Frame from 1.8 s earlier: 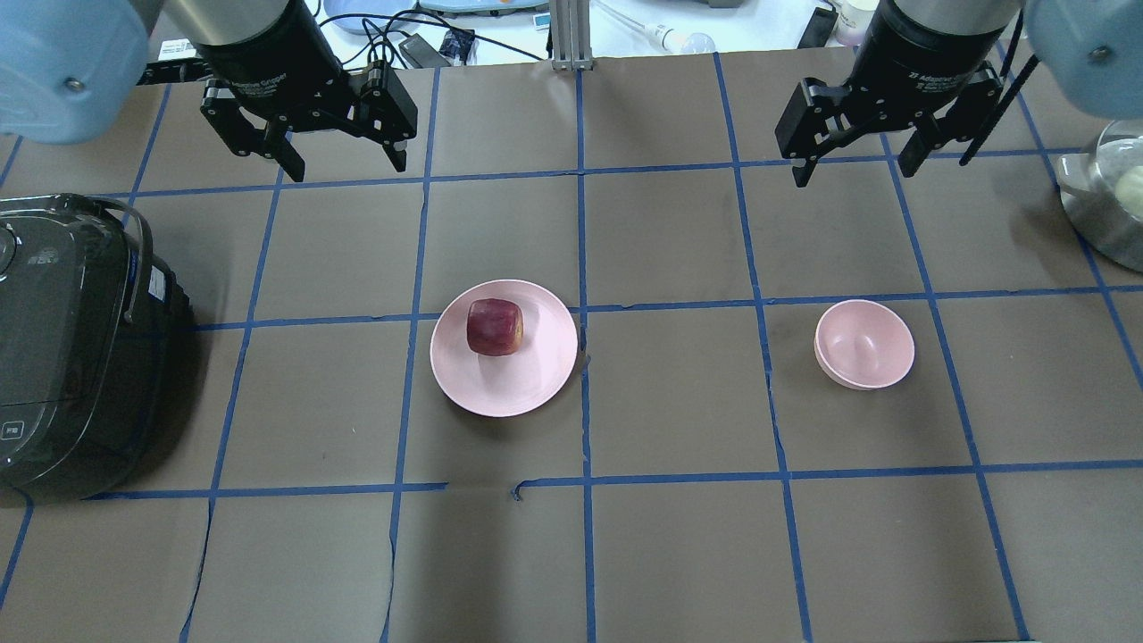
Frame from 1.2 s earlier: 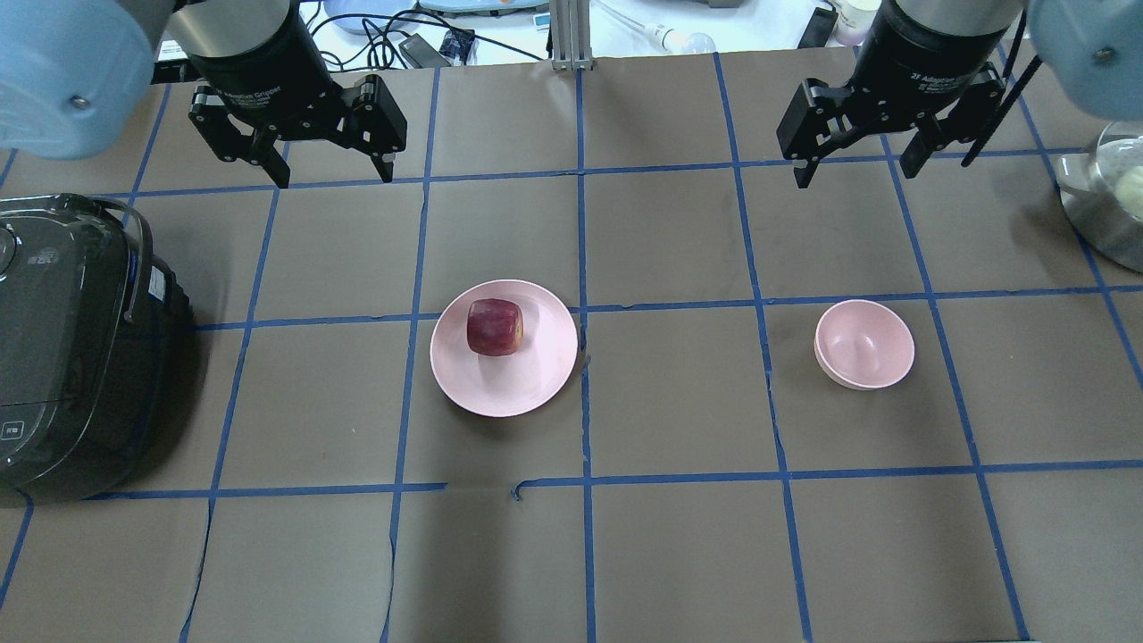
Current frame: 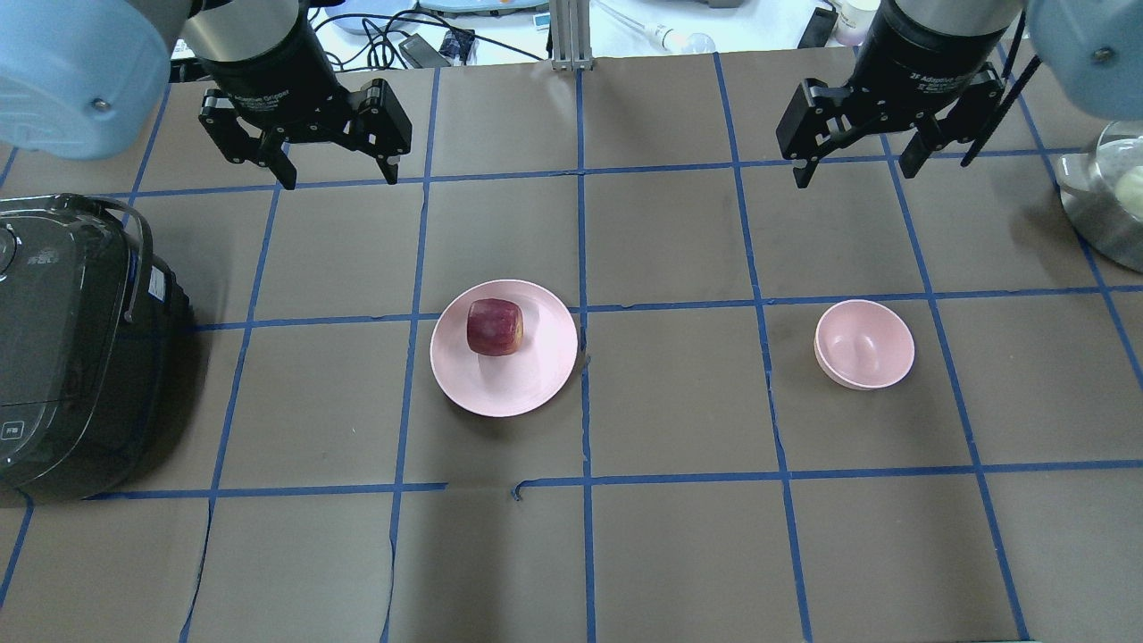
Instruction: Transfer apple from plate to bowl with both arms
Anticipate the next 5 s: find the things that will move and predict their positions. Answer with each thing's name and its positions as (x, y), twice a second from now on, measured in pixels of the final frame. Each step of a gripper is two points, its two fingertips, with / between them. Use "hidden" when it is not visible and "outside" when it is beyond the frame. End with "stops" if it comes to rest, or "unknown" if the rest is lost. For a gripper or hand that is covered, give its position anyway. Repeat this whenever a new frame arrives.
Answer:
red apple: (495, 327) (495, 327) (495, 327) (495, 327) (495, 327) (495, 326) (495, 310) (495, 295) (497, 284) (498, 273) (506, 268)
small pink bowl: (864, 345) (864, 345) (864, 345) (865, 345) (870, 347) (869, 337) (818, 325) (772, 328) (740, 338) (707, 348) (693, 352)
robot's left gripper: (298, 184)/(391, 178) (311, 189)/(402, 183) (419, 262)/(494, 260) (459, 318)/(526, 319) (468, 316)/(531, 317) (474, 321)/(528, 324) (476, 298)/(523, 301) (475, 281)/(522, 283) (476, 267)/(524, 270) (477, 260)/(526, 262) (482, 260)/(531, 262)
robot's right gripper: (804, 177)/(903, 170) (804, 185)/(901, 179) (786, 252)/(868, 245) (792, 342)/(859, 337) (808, 366)/(842, 363) (833, 344)/(836, 343) (755, 326)/(758, 325) (679, 344)/(682, 343) (654, 364)/(660, 362) (644, 340)/(691, 328) (693, 253)/(770, 241)

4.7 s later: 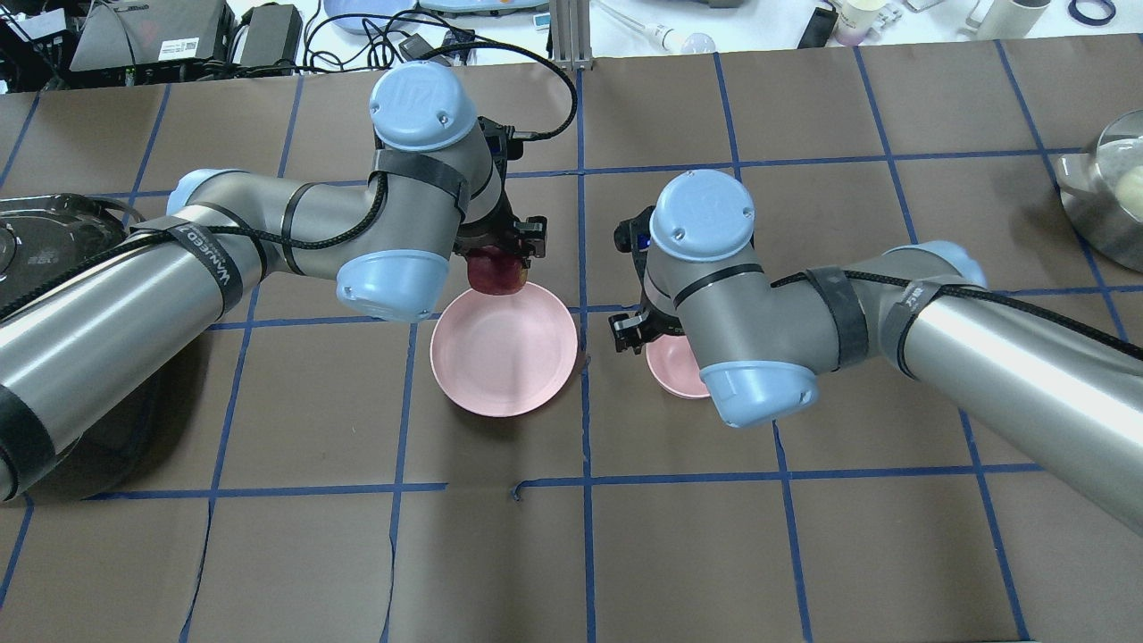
red apple: (498, 268) (512, 268) (545, 258) (602, 271) (654, 307) (674, 324) (688, 337) (711, 378) stops
small pink bowl: (693, 352) (693, 352) (693, 352) (693, 352) (693, 352) (693, 352) (693, 353) (709, 370) stops
robot's left gripper: (479, 260)/(527, 262) (487, 262)/(536, 263) (531, 250)/(580, 244) (601, 260)/(652, 250) (630, 308)/(681, 298) (652, 323)/(702, 310) (666, 333)/(715, 318) (656, 332)/(724, 312) (633, 296)/(702, 277) (568, 270)/(638, 259) (480, 234)/(552, 232)
robot's right gripper: (653, 309)/(721, 293) (732, 206)/(817, 197) (776, 159)/(874, 153) (781, 165)/(881, 159) (786, 188)/(888, 184) stops

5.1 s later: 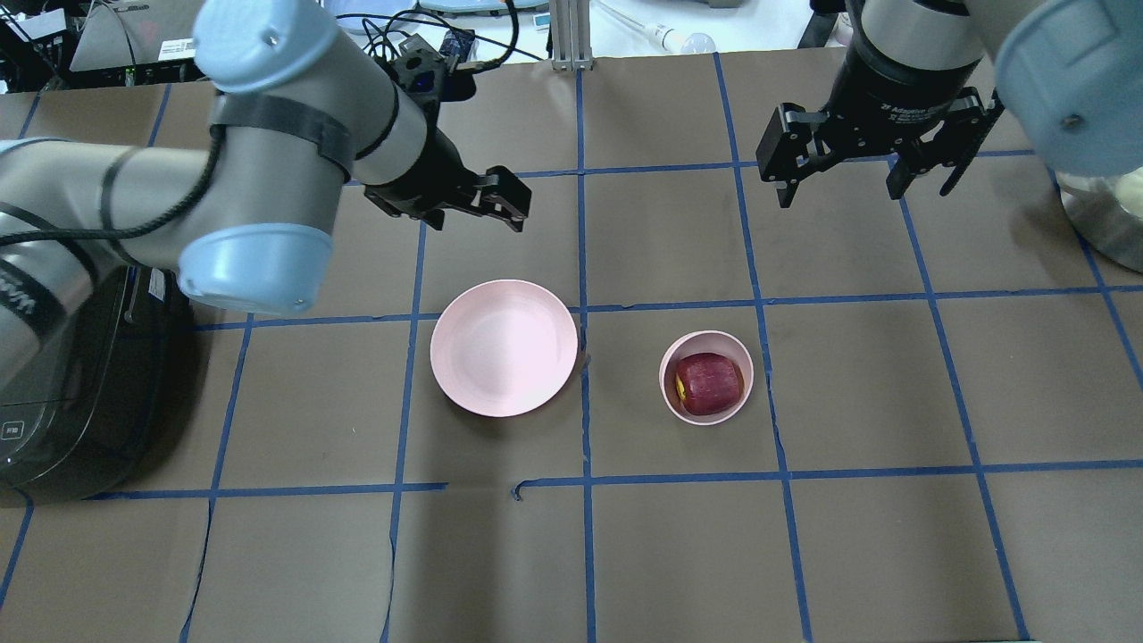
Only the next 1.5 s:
robot's left gripper: (444, 223)/(517, 223) (309, 176)/(392, 179) (289, 171)/(375, 174) (285, 174)/(371, 178)

